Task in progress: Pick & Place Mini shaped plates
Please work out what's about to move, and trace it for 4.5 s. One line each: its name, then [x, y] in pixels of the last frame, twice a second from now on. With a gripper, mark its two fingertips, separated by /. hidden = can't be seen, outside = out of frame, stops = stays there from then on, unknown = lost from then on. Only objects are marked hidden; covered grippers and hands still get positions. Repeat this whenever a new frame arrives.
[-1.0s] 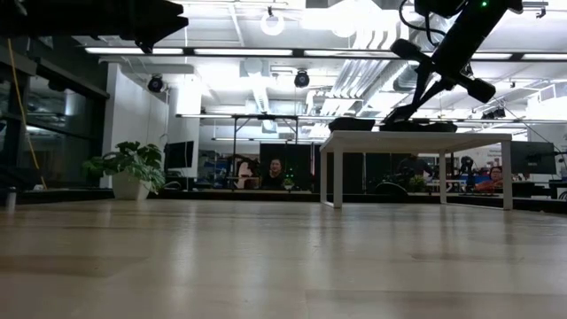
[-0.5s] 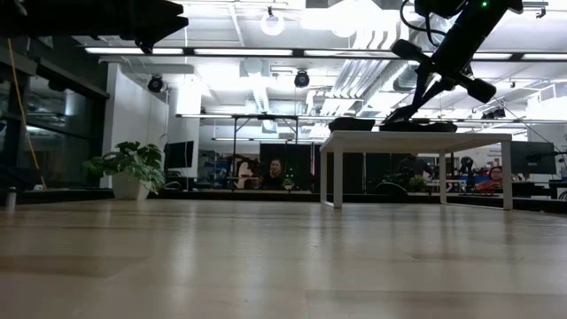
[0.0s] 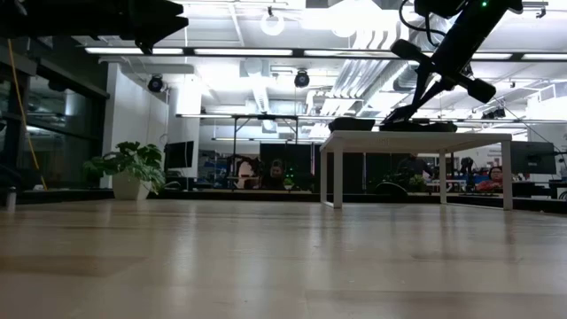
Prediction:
robot's left gripper: [190, 21]/[186, 9] [190, 20]/[186, 8] [190, 20]/[186, 8] [179, 25]/[174, 13] [164, 47]/[161, 33] [164, 79]/[163, 67] [158, 95]/[161, 86] stops
robot's right gripper: [412, 110]/[412, 110] [411, 110]/[411, 110] [406, 106]/[416, 113] [405, 66]/[416, 77] [408, 43]/[416, 57] [423, 56]/[428, 69] [437, 68]/[439, 81] [440, 86]/[440, 95] [436, 87]/[433, 95] [436, 87]/[433, 95]

